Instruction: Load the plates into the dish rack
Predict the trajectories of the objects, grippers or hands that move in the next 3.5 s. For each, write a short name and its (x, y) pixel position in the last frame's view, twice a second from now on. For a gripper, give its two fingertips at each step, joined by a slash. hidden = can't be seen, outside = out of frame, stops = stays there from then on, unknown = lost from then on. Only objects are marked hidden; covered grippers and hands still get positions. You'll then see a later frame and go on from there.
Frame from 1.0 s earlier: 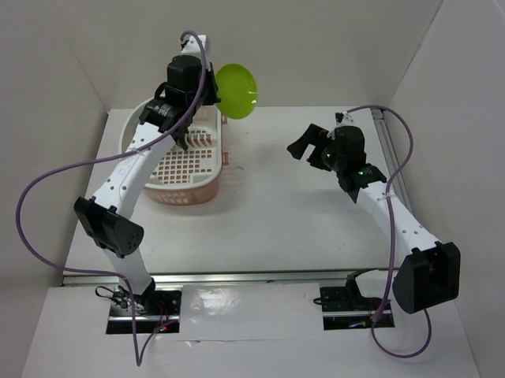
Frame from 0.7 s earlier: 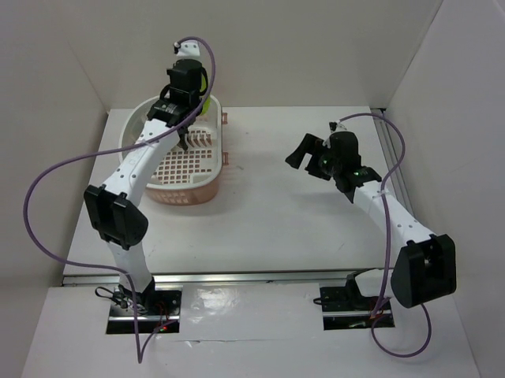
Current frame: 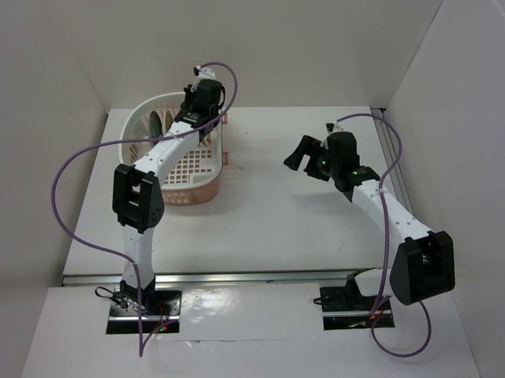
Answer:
robot's left gripper: (184, 106)/(184, 106) (187, 115)/(187, 115) (189, 120)/(191, 120) (181, 122)/(202, 125) (181, 103)/(208, 105) (181, 109)/(213, 110) (164, 177)/(195, 177) (134, 202)/(164, 202)
robot's right gripper: (285, 162)/(306, 169) (285, 162)/(306, 169) (284, 163)/(305, 170) (284, 163)/(305, 170) (280, 166)/(301, 172) (294, 133)/(321, 137) (324, 155)/(356, 157) (345, 193)/(378, 195)

